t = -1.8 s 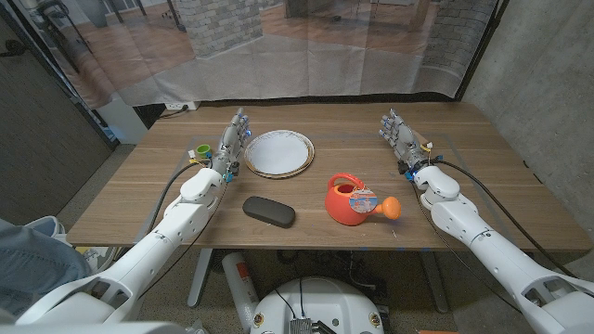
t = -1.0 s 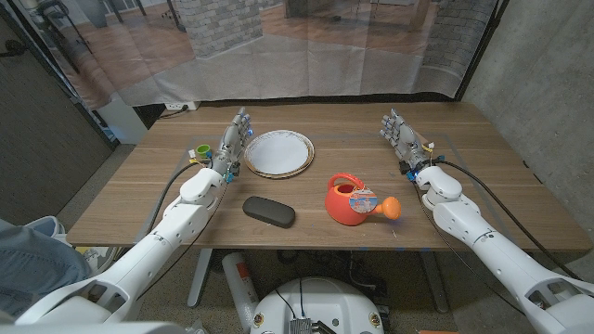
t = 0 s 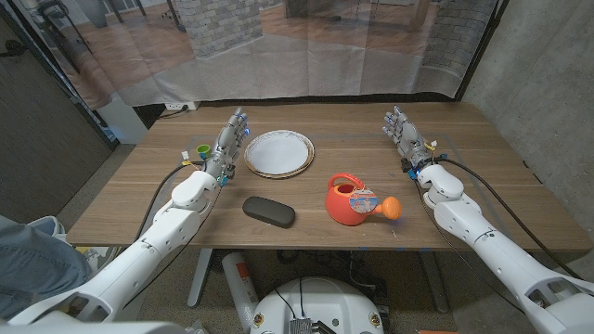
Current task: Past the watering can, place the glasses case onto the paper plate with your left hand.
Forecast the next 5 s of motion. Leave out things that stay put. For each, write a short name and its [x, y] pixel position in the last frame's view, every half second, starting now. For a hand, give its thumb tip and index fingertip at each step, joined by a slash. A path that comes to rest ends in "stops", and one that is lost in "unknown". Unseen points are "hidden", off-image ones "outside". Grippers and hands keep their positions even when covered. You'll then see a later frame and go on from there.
left robot hand: [237, 116]/[240, 108] [234, 117]/[238, 108] [232, 117]/[236, 109] [231, 119]/[234, 110] [231, 120]/[235, 112] [233, 122]/[238, 115] [234, 122]/[239, 118] [235, 125]/[240, 121] [235, 128]/[240, 123] [236, 130]/[240, 125] [238, 134]/[239, 126]

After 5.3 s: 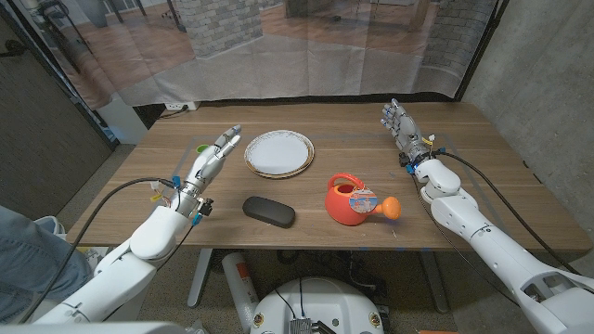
left robot hand: [239, 136]/[239, 126] [242, 141]/[241, 128] [245, 146]/[242, 130] [251, 147]/[246, 131] [258, 153]/[251, 132] [264, 158]/[255, 134] [264, 162]/[255, 135] [264, 169]/[255, 139] [263, 173]/[255, 141] [261, 177]/[254, 143] [259, 183]/[254, 146]

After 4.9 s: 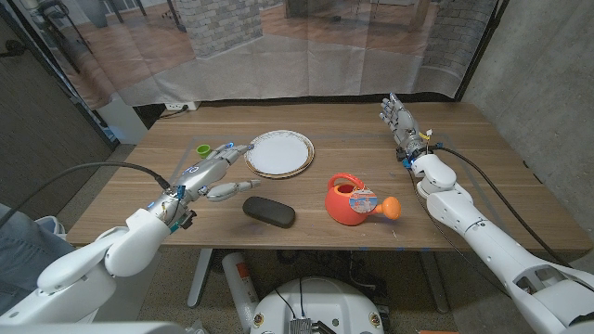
left robot hand: [259, 182]/[254, 146] [258, 186]/[252, 147] [257, 192]/[253, 148] [258, 199]/[256, 154] [256, 203]/[258, 157] [253, 207]/[260, 160] [251, 211]/[261, 164] [249, 217]/[261, 169] [250, 219]/[263, 172] stops

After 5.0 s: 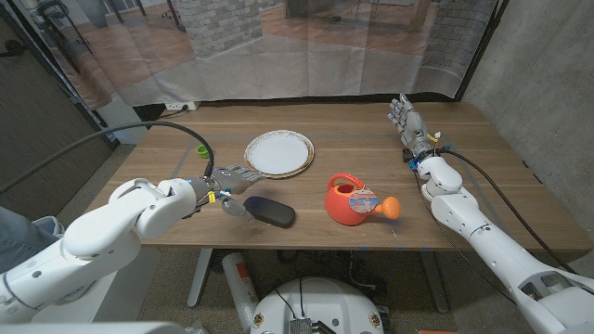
left robot hand: [253, 220]/[265, 175] [256, 220]/[268, 177] [260, 222]/[272, 180] [262, 223]/[273, 182] [264, 225]/[274, 183] [265, 226]/[275, 185] [266, 227]/[275, 186] [270, 230]/[278, 189] [274, 231]/[280, 191] stops
right robot hand: [407, 102]/[402, 94] [408, 103]/[403, 96] [411, 105]/[406, 96] [412, 105]/[407, 97] [414, 105]/[408, 97] [415, 106]/[409, 97] [417, 108]/[411, 99] [418, 110]/[412, 102] [418, 112]/[413, 104] stops

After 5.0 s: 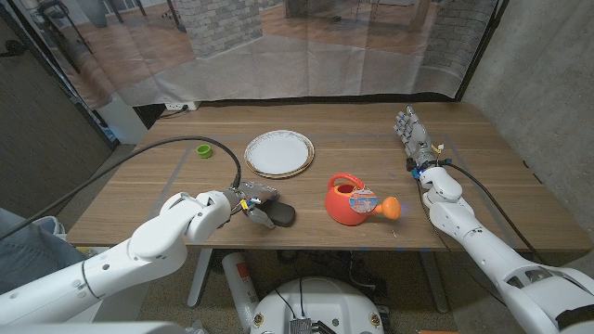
black glasses case: [269, 212] [268, 210] [267, 208] [266, 206] [266, 203] [266, 200] [264, 193] [262, 186] [260, 178] [259, 171] [257, 163]
left robot hand: [274, 227]/[279, 195] [272, 225]/[278, 195] [270, 222]/[277, 196] [270, 220]/[277, 194] [270, 217]/[277, 191] [270, 214]/[277, 188] [268, 208]/[275, 182] [267, 201]/[274, 176] [265, 193]/[272, 168] [264, 185]/[270, 160] [262, 177]/[268, 152]

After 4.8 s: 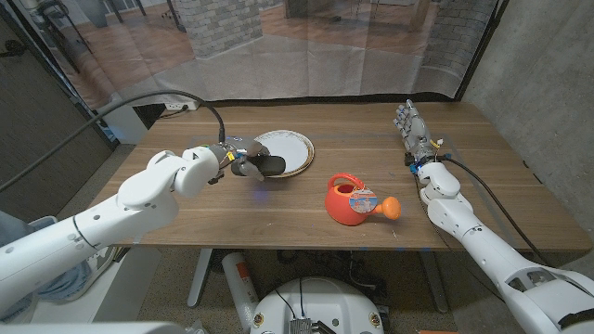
black glasses case: [258, 166] [256, 158] [254, 151] [253, 147] [253, 145] [255, 142] [262, 140] [265, 139] [266, 139] [270, 139] [274, 140]
left robot hand: [263, 180]/[269, 155] [261, 172]/[267, 148] [259, 164]/[265, 141] [259, 160]/[264, 137] [258, 157]/[263, 134] [260, 154]/[265, 132] [265, 152]/[272, 131] [268, 150]/[275, 130] [270, 149]/[277, 130] [274, 149]/[280, 130] [277, 150]/[284, 131]

